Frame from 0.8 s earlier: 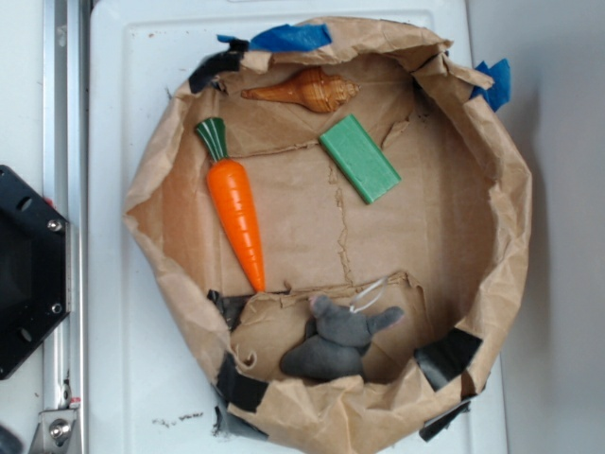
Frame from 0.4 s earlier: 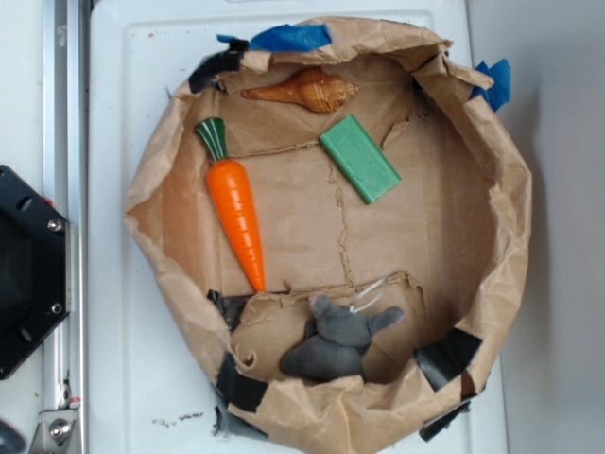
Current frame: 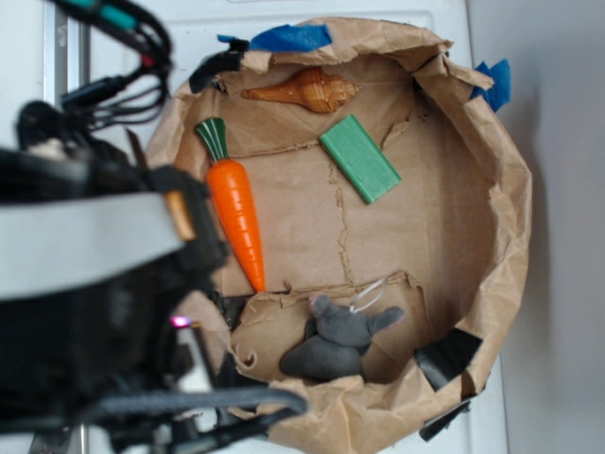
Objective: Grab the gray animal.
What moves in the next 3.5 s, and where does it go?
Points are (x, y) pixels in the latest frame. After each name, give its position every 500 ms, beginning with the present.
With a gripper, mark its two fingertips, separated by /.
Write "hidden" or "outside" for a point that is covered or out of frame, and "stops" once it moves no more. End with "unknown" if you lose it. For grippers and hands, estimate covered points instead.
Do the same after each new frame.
gray plush animal: (336, 340) (336, 340) (336, 340) (336, 340) (336, 340) (336, 342) (323, 352) (314, 267)
black robot gripper: (130, 132)/(194, 323) (183, 152)/(230, 313) (236, 172)/(267, 303) (283, 180)/(294, 286) (314, 235)/(319, 326) (334, 294)/(332, 364) (323, 331)/(320, 365) (316, 246)/(313, 280)

